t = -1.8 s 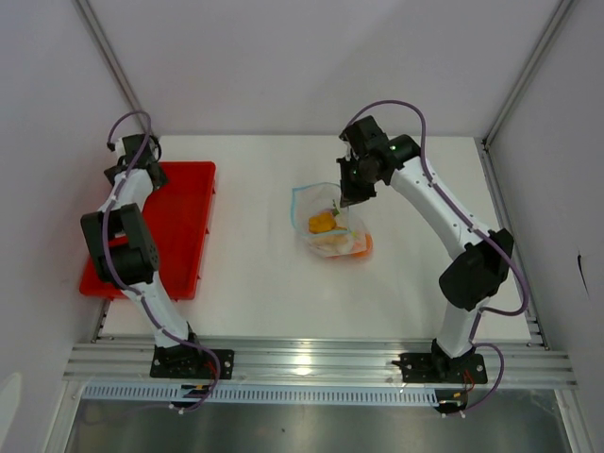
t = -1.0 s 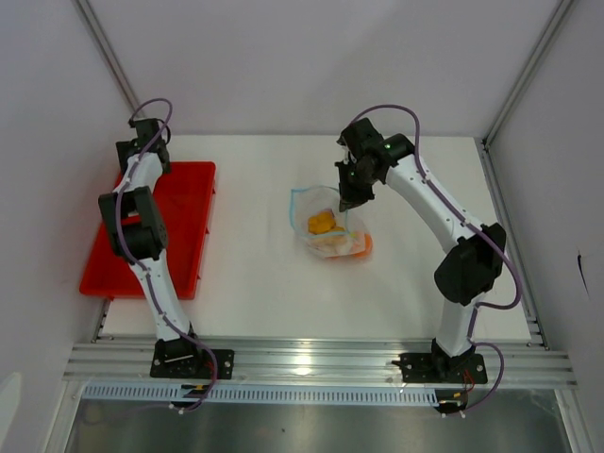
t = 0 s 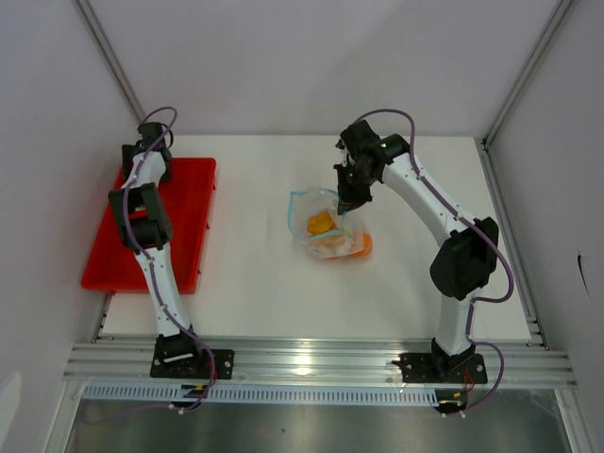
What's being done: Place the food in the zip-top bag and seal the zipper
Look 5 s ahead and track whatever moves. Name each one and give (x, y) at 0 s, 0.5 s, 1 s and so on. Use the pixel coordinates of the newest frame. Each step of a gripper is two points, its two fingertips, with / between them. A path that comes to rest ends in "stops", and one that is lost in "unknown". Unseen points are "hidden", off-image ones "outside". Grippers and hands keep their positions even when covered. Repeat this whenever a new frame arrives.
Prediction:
robot's left gripper: (127, 181)/(154, 183) (137, 183)/(148, 183) (145, 191)/(145, 191) (136, 180)/(160, 178) (137, 168)/(161, 167) (132, 168)/(157, 167) (130, 169)/(154, 171) (126, 169)/(151, 171) (129, 170)/(149, 173) (131, 174)/(147, 177) (134, 184)/(152, 184)
robot's right gripper: (340, 213)/(340, 213) (340, 214)/(340, 214) (339, 214)/(339, 214) (339, 214)/(339, 214) (339, 214)/(339, 214) (338, 218)/(338, 218) (336, 220)/(336, 220) stops

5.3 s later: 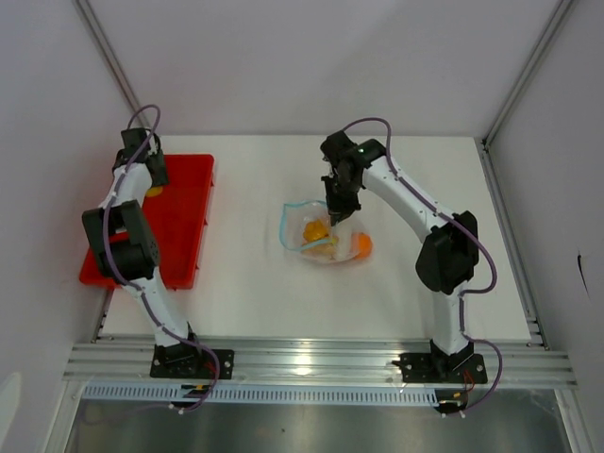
clear zip-top bag with blue zipper: (323, 232) (322, 246) (322, 249) (319, 251) (319, 249) (338, 255) (328, 258) (329, 257) (320, 260) (317, 266) (313, 264)
yellow lemon: (152, 187) (237, 198) (273, 238) (303, 254) (308, 256) (322, 263) (313, 268) (314, 267) (306, 264) (303, 269) (300, 265)
robot's left gripper: (142, 186)/(160, 183) (223, 196)/(238, 191) (267, 236)/(278, 238) (299, 252)/(311, 255) (294, 227)/(320, 237) (264, 222)/(293, 233) (270, 232)/(300, 245) (284, 240)/(310, 251) (295, 233)/(295, 233) (279, 255)/(279, 255) (279, 250)/(279, 250)
robot's right gripper: (333, 224)/(333, 224) (330, 239)/(330, 239) (325, 235)/(325, 235) (319, 235)/(319, 235) (328, 226)/(328, 226) (345, 229)/(345, 229) (344, 235)/(344, 235) (343, 233)/(343, 233) (346, 235)/(346, 235) (340, 228)/(340, 228) (332, 226)/(348, 225)

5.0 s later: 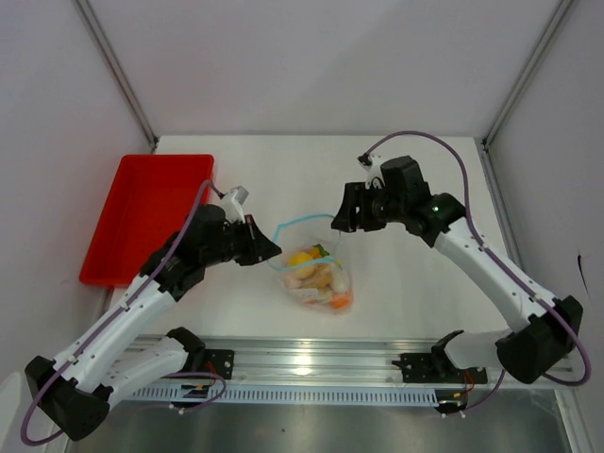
clear zip-top bag with blue zipper: (312, 264) (315, 261) (316, 258) (316, 260) (315, 267) (315, 283) (315, 294) (316, 295) (317, 295) (316, 293) (311, 289)
yellow lemon: (300, 265) (304, 261) (307, 256) (304, 256) (302, 261) (301, 271) (301, 279) (302, 280) (301, 281) (300, 282) (295, 282)
robot's left gripper: (280, 249)/(280, 249) (289, 244)/(289, 244) (292, 239)/(292, 239) (292, 239)/(292, 239) (267, 231)/(290, 234) (299, 226)/(307, 266) (327, 244)/(329, 264) (337, 260)/(337, 266) (337, 266)/(336, 268) stops
robot's right gripper: (332, 225)/(349, 223) (340, 266)/(363, 253) (326, 276)/(344, 261) (335, 256)/(335, 256) (334, 259)/(334, 259) (326, 270)/(326, 270) (327, 278)/(327, 278) (328, 279)/(328, 279) (328, 278)/(328, 278) (328, 279)/(328, 279) (328, 283)/(331, 276)

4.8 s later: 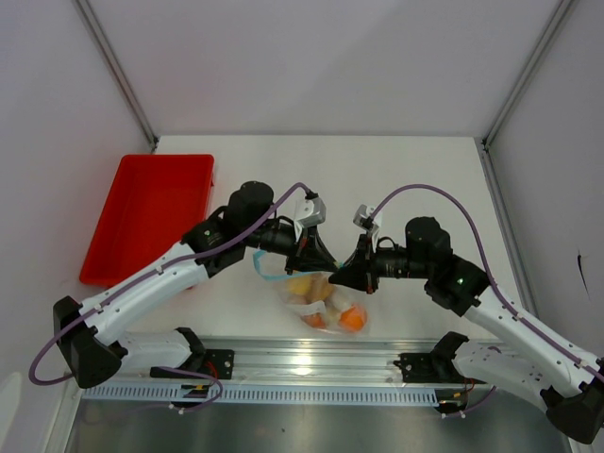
clear zip-top bag with blue zipper: (315, 291) (310, 294) (316, 297) (329, 296) (337, 296) (343, 296) (348, 296) (349, 297) (329, 302) (308, 307) (306, 304)
yellow lemon: (299, 283) (291, 291) (296, 299) (309, 295) (317, 294) (322, 294) (327, 295) (326, 297) (304, 303) (281, 310) (280, 304)
robot's left gripper: (338, 268)/(338, 268) (337, 269)/(337, 269) (337, 268)/(337, 268) (339, 266)/(339, 266) (334, 266)/(334, 266) (334, 269)/(334, 269) (332, 267)/(332, 267) (331, 264)/(331, 264) (313, 286)/(313, 286) (315, 280)/(315, 280) (320, 279)/(320, 279)
robot's right gripper: (329, 279)/(329, 279) (324, 285)/(327, 277) (322, 282)/(322, 282) (335, 274)/(335, 274) (335, 275)/(336, 274) (326, 272)/(328, 268) (326, 273)/(326, 273) (341, 261)/(341, 261) (351, 241)/(351, 241) (338, 273)/(342, 247) (324, 289)/(324, 275)

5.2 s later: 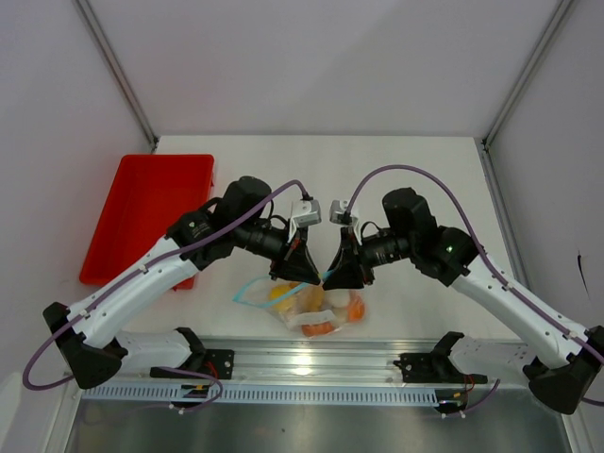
clear zip-top bag with blue zipper: (308, 301) (308, 314) (307, 309) (307, 303) (297, 315) (300, 316) (302, 310) (308, 292) (307, 292) (313, 271) (314, 245)
yellow lemon: (282, 297) (281, 310) (282, 309) (283, 308) (273, 322) (277, 321) (277, 309) (286, 288) (280, 290) (288, 269) (290, 241)
robot's left gripper: (320, 280)/(320, 280) (319, 282)/(319, 282) (314, 281)/(314, 281) (297, 288)/(297, 289) (283, 303)/(283, 303) (292, 300)/(292, 300) (293, 296)/(293, 296) (275, 282)/(275, 282) (257, 280)/(258, 281) (237, 246)/(263, 271) (243, 259)/(265, 284)
robot's right gripper: (322, 286)/(322, 282) (316, 290)/(316, 290) (324, 278)/(324, 278) (329, 271)/(329, 271) (322, 284)/(326, 270) (301, 300)/(303, 282) (299, 300)/(299, 300) (320, 272)/(320, 272) (318, 274)/(318, 274) (321, 246)/(321, 246) (305, 206)/(317, 203)

